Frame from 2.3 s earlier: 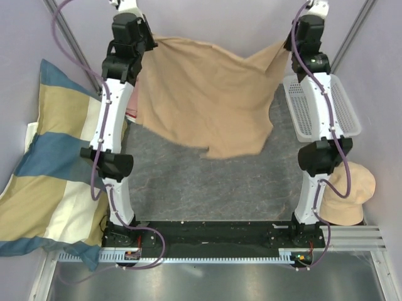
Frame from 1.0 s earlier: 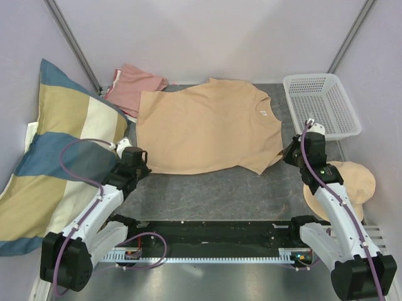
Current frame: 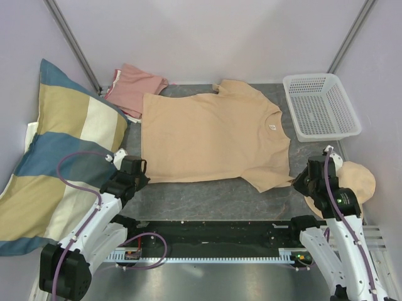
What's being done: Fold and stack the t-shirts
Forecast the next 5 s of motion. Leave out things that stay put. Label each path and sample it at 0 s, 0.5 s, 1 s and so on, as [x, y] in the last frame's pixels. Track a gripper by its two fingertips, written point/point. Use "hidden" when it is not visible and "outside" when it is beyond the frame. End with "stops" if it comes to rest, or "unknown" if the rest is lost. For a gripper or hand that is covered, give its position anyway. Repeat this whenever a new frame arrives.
tan t-shirt: [215, 138] [219, 144] [222, 150] stops
robot's left gripper: [144, 178]/[144, 178] [144, 179]/[144, 179] [143, 180]/[144, 180] [133, 177]/[149, 164] [133, 176]/[149, 162] [133, 177]/[149, 164] [134, 179]/[150, 166] stops
robot's right gripper: [294, 181]/[294, 181] [300, 191]/[300, 191] [296, 186]/[311, 197] [286, 170]/[302, 177] [268, 163]/[284, 167] [228, 163]/[245, 159] [232, 198]/[246, 194] [247, 201]/[260, 200] [243, 209]/[255, 206] [244, 211]/[257, 210] [247, 211]/[255, 211]

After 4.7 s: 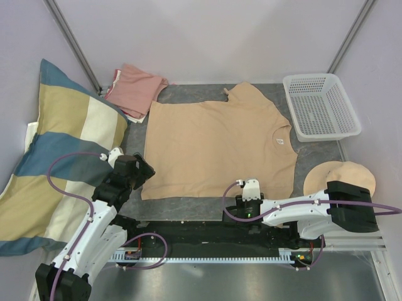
robot's right gripper: [245, 211]/[258, 210] [248, 212]/[252, 211] [250, 212]/[250, 212] [240, 213]/[240, 213] [234, 216]/[243, 214] [250, 211]/[263, 212] [249, 196]/[262, 198] [240, 148]/[253, 150] [241, 108]/[252, 109] [239, 111]/[250, 112] [235, 102]/[247, 104]

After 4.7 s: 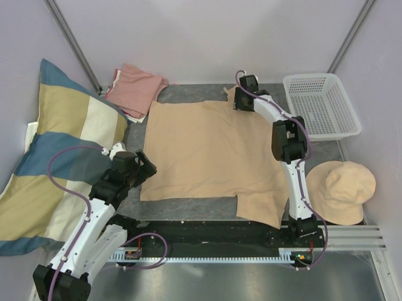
tan t-shirt: [222, 154] [223, 148] stops
robot's left gripper: [137, 178]/[154, 167] [136, 180]/[153, 168] [135, 178]/[152, 167] [138, 173]/[155, 162] [140, 172]/[157, 161] [142, 172]/[159, 162] [143, 173]/[160, 163] [143, 173]/[160, 163] [146, 189]/[163, 177] [144, 203]/[161, 191] [140, 202]/[153, 192]
robot's right gripper: [237, 108]/[249, 110] [234, 101]/[246, 103] [233, 95]/[246, 97] [262, 128]/[278, 133] [276, 170]/[292, 179] [274, 190]/[290, 199] [255, 190]/[272, 197] [242, 186]/[259, 190] [234, 172]/[252, 175] [228, 169]/[247, 171] [225, 171]/[243, 172]

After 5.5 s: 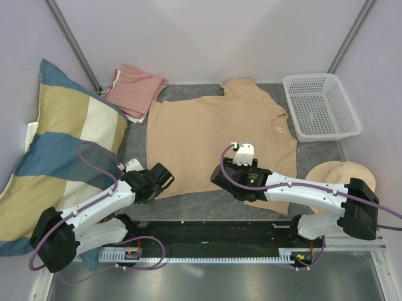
robot's left gripper: [145, 197]/[155, 190] [146, 196]/[156, 188] [146, 139]/[164, 128] [161, 120]/[179, 114] [170, 115]/[187, 110] [170, 118]/[186, 112] [173, 111]/[189, 106] [174, 106]/[190, 102] [174, 89]/[191, 84] [185, 138]/[204, 136] [183, 162]/[203, 162]
robot's right gripper: [227, 173]/[245, 174] [227, 173]/[245, 175] [231, 174]/[249, 175] [230, 176]/[249, 176] [230, 175]/[249, 176] [230, 175]/[248, 176] [231, 174]/[249, 175] [232, 173]/[250, 174] [234, 175]/[253, 176] [256, 192]/[275, 196] [256, 195]/[275, 199]

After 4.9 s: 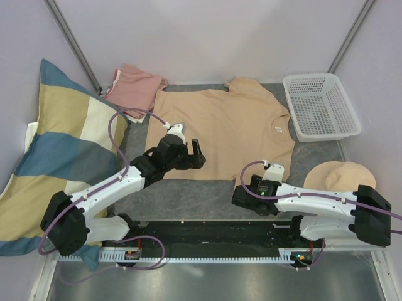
robot's left gripper: [185, 159]/[204, 159] [182, 166]/[201, 166] [183, 167]/[202, 167] [184, 167]/[203, 167] [185, 168]/[204, 168] [184, 169]/[203, 168] [183, 169]/[202, 169] [179, 171]/[198, 171] stops
robot's right gripper: [258, 194]/[276, 199] [255, 193]/[273, 197] [260, 185]/[280, 191] [263, 187]/[281, 194] [260, 191]/[277, 200] [259, 195]/[266, 199] [252, 191]/[253, 191] [233, 188]/[245, 192] [238, 198]/[252, 203] [250, 205]/[263, 210] [250, 206]/[261, 211]

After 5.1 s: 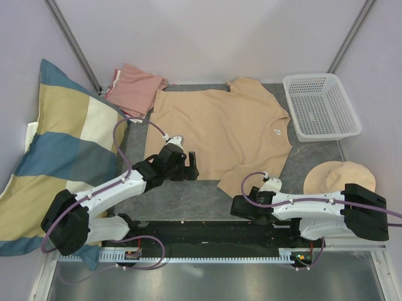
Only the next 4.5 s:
tan t-shirt: [220, 137] [220, 137] [220, 137] [220, 137] [220, 137] [220, 137] [220, 137] [220, 136] [219, 131] [219, 129]
robot's left gripper: [178, 173]/[198, 173] [177, 174]/[197, 173] [156, 183]/[176, 178] [137, 186]/[153, 176] [138, 181]/[150, 173] [141, 177]/[146, 174] [143, 175]/[143, 175] [141, 161]/[141, 161] [140, 155]/[140, 155] [141, 156]/[141, 156]
robot's right gripper: [250, 206]/[261, 211] [253, 207]/[253, 207] [251, 206]/[251, 206] [248, 203]/[248, 203] [247, 203]/[247, 203] [247, 203]/[247, 203] [247, 203]/[247, 203] [248, 194]/[248, 194] [272, 169]/[272, 169] [288, 159]/[288, 159]

